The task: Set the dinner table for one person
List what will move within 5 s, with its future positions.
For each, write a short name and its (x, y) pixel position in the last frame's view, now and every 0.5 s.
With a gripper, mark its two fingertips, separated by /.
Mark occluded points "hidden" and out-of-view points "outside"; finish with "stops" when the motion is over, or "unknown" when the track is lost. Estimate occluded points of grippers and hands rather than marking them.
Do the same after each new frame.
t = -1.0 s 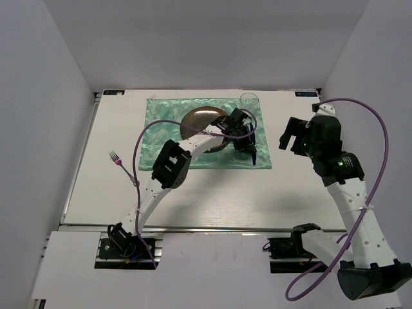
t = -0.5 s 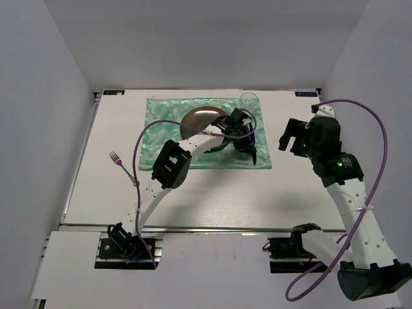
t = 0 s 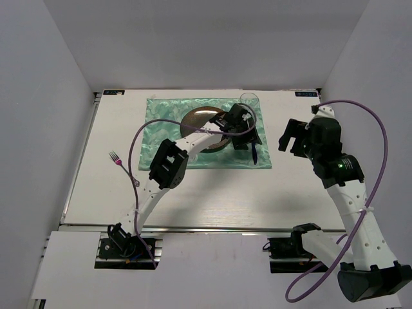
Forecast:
iridescent metal fork: (124, 169) (124, 169) (124, 169) (124, 170) (126, 146) (159, 142) stops
robot's left gripper: (249, 148)/(261, 143) (172, 132)/(189, 121) (112, 170)/(125, 155) (122, 169)/(122, 169) (126, 131)/(126, 131) (160, 139)/(160, 139) (162, 138)/(162, 138) (161, 142)/(161, 142) (152, 142)/(169, 141) (112, 135)/(135, 127) (85, 169)/(109, 156)
robot's right gripper: (280, 140)/(303, 144) (268, 142)/(288, 144) (257, 147)/(274, 148) (256, 147)/(273, 147) (256, 146)/(273, 145) (255, 148)/(272, 147) (256, 149)/(273, 147) (256, 149)/(273, 147) (256, 148)/(273, 147) (283, 140)/(305, 141) (302, 156)/(327, 158)

